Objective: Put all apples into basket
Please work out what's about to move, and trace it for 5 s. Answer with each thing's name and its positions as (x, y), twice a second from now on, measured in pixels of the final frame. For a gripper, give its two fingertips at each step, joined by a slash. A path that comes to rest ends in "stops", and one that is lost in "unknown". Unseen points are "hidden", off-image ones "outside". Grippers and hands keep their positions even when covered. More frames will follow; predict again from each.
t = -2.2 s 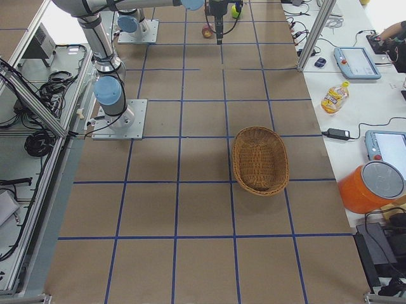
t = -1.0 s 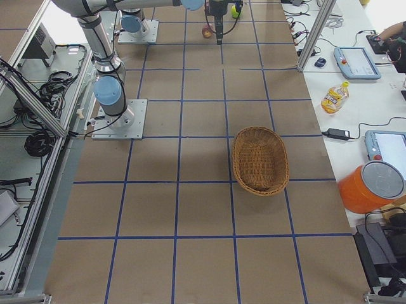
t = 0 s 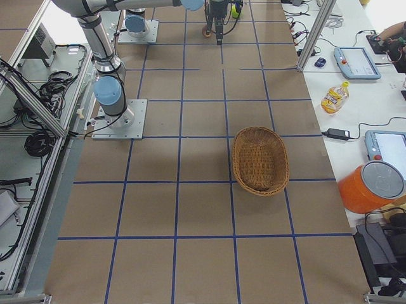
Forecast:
red-yellow apple: (207, 32) (209, 31) (213, 40) (216, 52) (216, 60) (217, 68) stops
robot's left gripper: (208, 26)/(208, 33) (209, 28)/(208, 33) (215, 34)/(215, 40) (215, 55)/(217, 61) (217, 58)/(218, 65) (226, 28)/(226, 36) outside/(227, 7) outside outside/(210, 3) (209, 2)/(210, 7) (210, 4)/(211, 10)
robot's right gripper: (219, 33)/(219, 44) (219, 33)/(219, 44) (219, 33)/(219, 44) (219, 32)/(219, 44) (219, 33)/(219, 45) (219, 33)/(219, 44) (218, 32)/(219, 44) (216, 35)/(218, 48) (219, 50)/(222, 60) (218, 58)/(221, 68) (215, 63)/(217, 73)

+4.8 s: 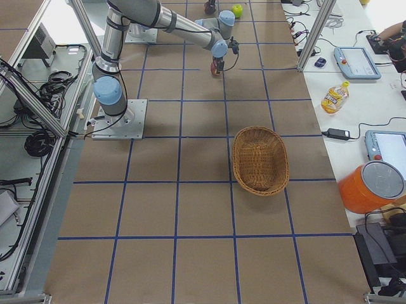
red-yellow apple: (217, 68) (224, 66) (232, 78) (243, 113) (254, 148) (260, 175) stops
dark red apple: (210, 8) (210, 8) (212, 13) (216, 27) (221, 41) (223, 58) (222, 64) (223, 67) stops
robot's left gripper: (210, 3)/(210, 9) (209, 5)/(210, 11) (209, 6)/(209, 10) (216, 4)/(215, 8) (223, 27)/(222, 32) (222, 54)/(223, 61) (222, 56)/(224, 64) (230, 27)/(230, 35) outside/(233, 7) outside/(233, 2) (237, 4)/(235, 10)
robot's right gripper: (215, 62)/(218, 73) (216, 65)/(218, 72) (234, 65)/(234, 73) (248, 98)/(250, 109) (259, 145)/(262, 157) (258, 168)/(263, 182) (256, 153)/(262, 172) (251, 97)/(254, 114) (241, 65)/(243, 77) (228, 57)/(230, 68) (221, 60)/(223, 71)

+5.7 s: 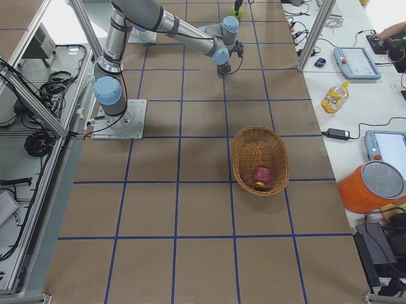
dark red apple: (223, 68) (236, 90) (250, 111) (260, 133) (260, 153) (258, 149) stops
green apple: (237, 11) (234, 20) (231, 29) (227, 40) (220, 57) hidden hidden (217, 66) stops
robot's left gripper: (240, 8)/(237, 14) (240, 6)/(237, 12) (239, 16)/(238, 22) (226, 38)/(228, 46) (219, 52)/(223, 60) (217, 57)/(222, 65) (226, 37)/(228, 45) (227, 7)/(227, 15) outside stops
robot's right gripper: (221, 63)/(222, 73) (234, 64)/(234, 74) (249, 93)/(250, 105) (257, 135)/(262, 149) (256, 146)/(262, 162) (246, 105)/(253, 121) (236, 73)/(240, 88) (227, 59)/(228, 71) (218, 54)/(218, 65) (219, 62)/(219, 71) (218, 66)/(218, 75)

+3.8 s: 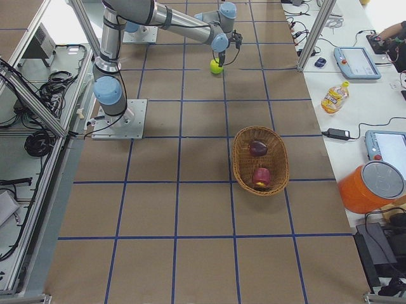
green apple: (217, 66) (217, 67) (217, 68) (218, 68) (221, 69) (231, 74) (242, 79) (249, 99) (253, 125) (258, 151) (258, 160)
robot's right gripper: (220, 55)/(220, 66) (218, 58)/(218, 68) (218, 65)/(219, 74) (218, 67)/(219, 76) (220, 65)/(221, 74) (224, 62)/(224, 70) (242, 66)/(242, 76) (253, 103)/(258, 116) (259, 139)/(266, 155) (262, 147)/(268, 164) (262, 133)/(269, 151)

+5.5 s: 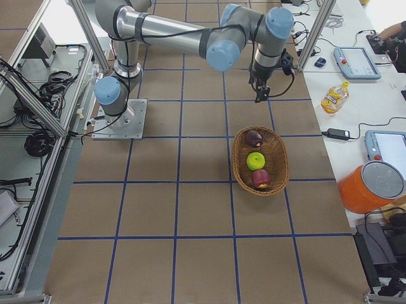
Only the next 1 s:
robot's right gripper: (251, 84)/(257, 102) (230, 37)/(231, 53) (223, 19)/(223, 33)

